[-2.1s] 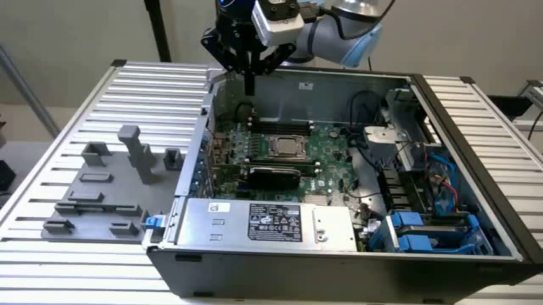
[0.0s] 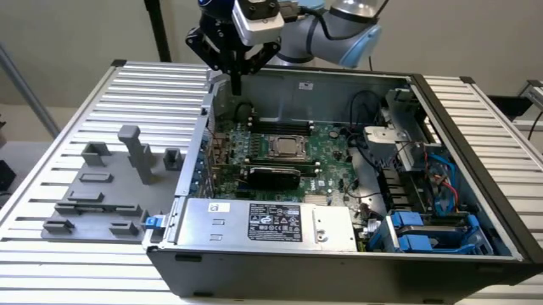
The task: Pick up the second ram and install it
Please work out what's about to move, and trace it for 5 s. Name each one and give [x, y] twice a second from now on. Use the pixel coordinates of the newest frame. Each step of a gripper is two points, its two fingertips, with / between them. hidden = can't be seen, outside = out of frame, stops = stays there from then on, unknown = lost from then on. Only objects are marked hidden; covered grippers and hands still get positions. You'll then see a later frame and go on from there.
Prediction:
gripper: [239, 93]/[239, 93] [227, 92]/[227, 92] [217, 92]/[217, 92] [208, 92]/[207, 92] [199, 93]/[199, 93] [190, 96]/[190, 96] [181, 98]/[180, 98] [169, 100]/[168, 100] [156, 102]/[155, 102] [143, 104]/[142, 104] [130, 106]/[129, 106]

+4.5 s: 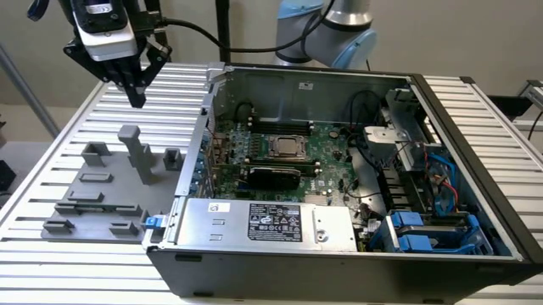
gripper: [143, 104]/[142, 104] [130, 106]/[129, 106] [117, 109]/[117, 108] [107, 113]/[107, 113] [97, 118]/[97, 118] [87, 124]/[87, 124] [76, 129]/[75, 129] [63, 132]/[63, 132] [57, 135]/[56, 135] stops

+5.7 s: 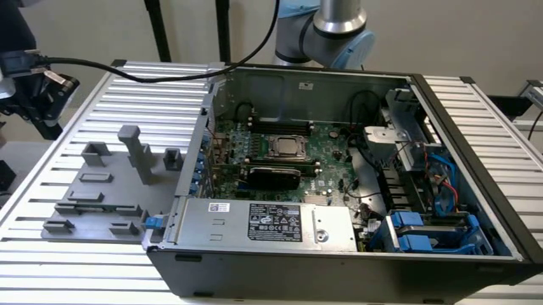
gripper: [56, 135]/[56, 135] [56, 135]/[55, 135] [57, 135]/[56, 135] [58, 135]/[57, 135] [58, 135]/[58, 135] [59, 136]/[59, 136] [60, 137]/[60, 137] [61, 138]/[61, 138] [62, 140]/[62, 140] stops

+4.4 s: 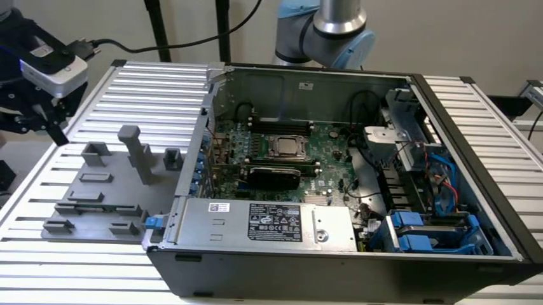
gripper: [64, 141]/[63, 141] [65, 142]/[64, 142] [66, 143]/[65, 144] [67, 145]/[67, 145] [68, 147]/[68, 147] [70, 149]/[70, 149] [72, 150]/[71, 151] [73, 152]/[73, 152] [75, 154]/[75, 154] stops

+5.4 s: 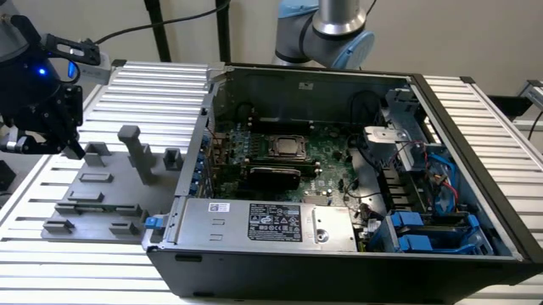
gripper: [78, 156]/[78, 157] [78, 156]/[78, 157] [78, 156]/[78, 157] [78, 156]/[78, 157] [78, 156]/[78, 157] [78, 156]/[78, 157] [77, 158]/[77, 159] [78, 162]/[77, 163] [83, 159]/[75, 172] [86, 161]/[75, 177] [88, 164]/[78, 181]

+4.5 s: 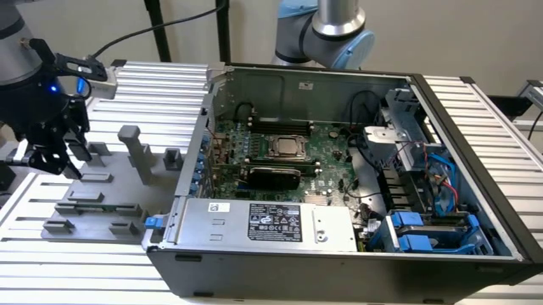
gripper: [86, 161]/[75, 177] [88, 164]/[78, 181] [90, 168]/[80, 184] [92, 173]/[82, 189] [93, 178]/[84, 194] [94, 183]/[85, 199] [97, 186]/[88, 203] [99, 190]/[90, 206] [100, 193]/[92, 209] [102, 196]/[94, 212] [104, 199]/[96, 215]

